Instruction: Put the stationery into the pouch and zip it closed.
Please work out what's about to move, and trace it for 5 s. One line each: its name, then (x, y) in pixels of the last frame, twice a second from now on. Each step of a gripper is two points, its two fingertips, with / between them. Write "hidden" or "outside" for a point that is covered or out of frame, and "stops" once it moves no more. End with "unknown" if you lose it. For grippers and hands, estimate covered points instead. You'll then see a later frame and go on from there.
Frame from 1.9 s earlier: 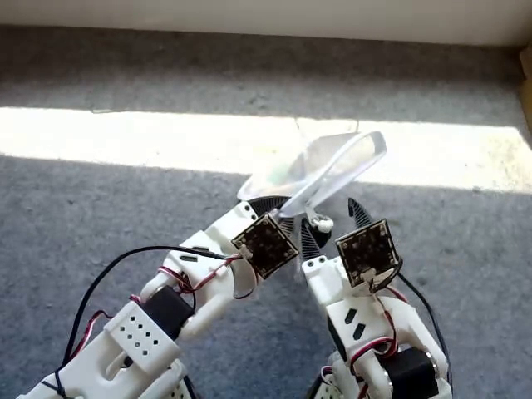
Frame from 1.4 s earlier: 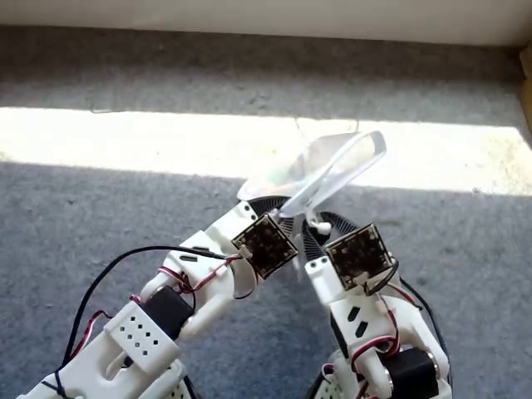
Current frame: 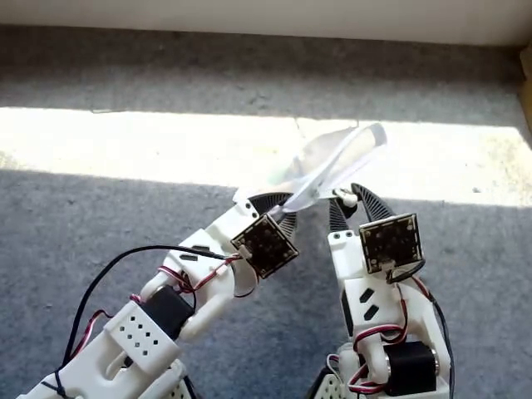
white mesh zipper pouch: (309, 171) (311, 181) (312, 185) (310, 183) (308, 182) (306, 181) (305, 182) (303, 183) (301, 184) (300, 185) (297, 186)
left gripper: (293, 195)/(297, 199) (278, 194)/(283, 199) (280, 196)/(285, 201) (282, 197)/(289, 203) (284, 198)/(292, 205) (286, 198)/(295, 206) (284, 197)/(294, 205) (283, 198)/(293, 206) (282, 199)/(292, 208) (280, 200)/(291, 210) (275, 201)/(287, 211)
right gripper: (333, 192)/(352, 184) (321, 214)/(337, 205) (317, 224)/(333, 215) (312, 221)/(328, 211) (308, 218)/(324, 208) (307, 212)/(323, 201) (316, 199)/(333, 188) (316, 204)/(333, 193) (315, 209)/(333, 199) (315, 214)/(333, 203) (313, 214)/(332, 203)

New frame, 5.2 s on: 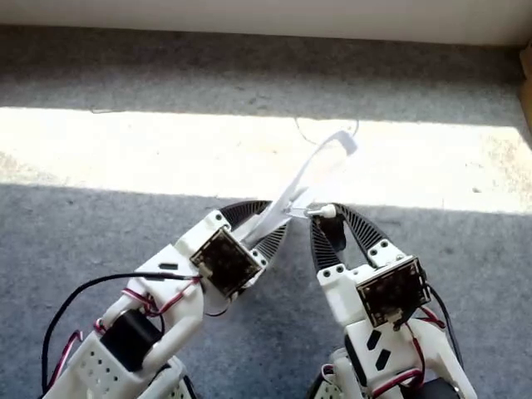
white mesh zipper pouch: (296, 187) (291, 191) (285, 184) (285, 184) (284, 183) (284, 183) (283, 182) (282, 183) (279, 185) (276, 182) (276, 182)
left gripper: (274, 201)/(286, 211) (267, 202)/(280, 214) (258, 200)/(270, 212) (258, 200)/(270, 212) (257, 200)/(267, 211) (257, 200)/(268, 212) (256, 198)/(268, 210) (257, 199)/(269, 210) (254, 200)/(265, 211) (247, 197)/(258, 207) (247, 197)/(258, 207)
right gripper: (313, 214)/(332, 204) (305, 223)/(325, 213) (306, 240)/(363, 209) (278, 244)/(321, 204) (266, 230)/(297, 197) (269, 215)/(286, 200) (278, 201)/(290, 193) (288, 179)/(299, 173) (317, 146)/(327, 145) (345, 136)/(365, 133) (327, 174)/(368, 159)

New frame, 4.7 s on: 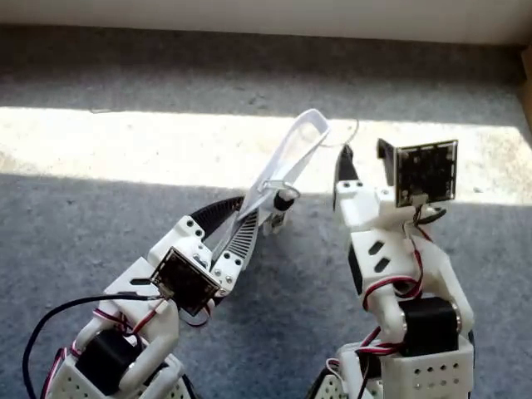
right gripper: (347, 144)/(380, 139) (313, 194)/(361, 172) (282, 196)/(325, 170) (276, 197)/(305, 179) (280, 191)/(295, 184) (302, 165)/(310, 162) (306, 147)/(315, 144) (328, 134)/(337, 131) (343, 124)/(352, 123) (366, 119)/(375, 119) (375, 120)/(389, 118)

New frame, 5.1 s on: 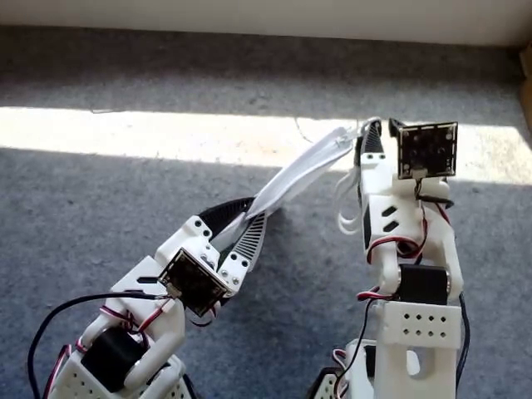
white mesh zipper pouch: (284, 183) (288, 188) (233, 156) (173, 137) (194, 157) (215, 196) (228, 237) (249, 259) stops
left gripper: (255, 198)/(265, 210) (249, 197)/(259, 209) (202, 173)/(214, 175) (161, 151)/(170, 160) (185, 165)/(204, 179) (197, 180)/(236, 200) (179, 191)/(212, 204) (168, 202)/(173, 204) (160, 213)/(165, 213) (165, 239)/(170, 240) (169, 255)/(174, 256)
right gripper: (377, 120)/(391, 118) (392, 145)/(459, 147) (377, 180)/(446, 171) (356, 201)/(416, 187) (365, 211)/(424, 201) (362, 228)/(416, 218) (359, 239)/(399, 232) (355, 250)/(375, 248) (349, 265)/(360, 264) (342, 282)/(351, 280) (338, 287)/(346, 285)

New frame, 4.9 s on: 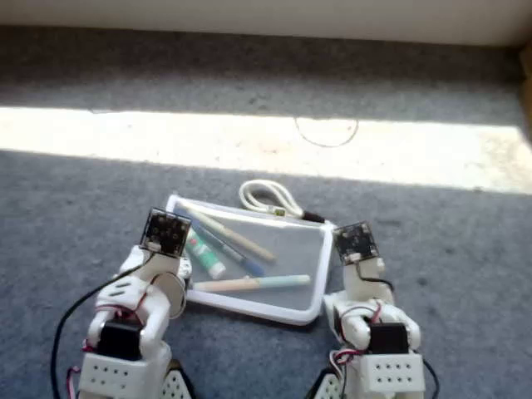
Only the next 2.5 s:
left gripper: (169, 254)/(174, 254) (170, 259)/(175, 260) (174, 268)/(179, 268) stops
right gripper: (338, 291)/(347, 288) (338, 273)/(346, 271) (347, 267)/(356, 267) stops

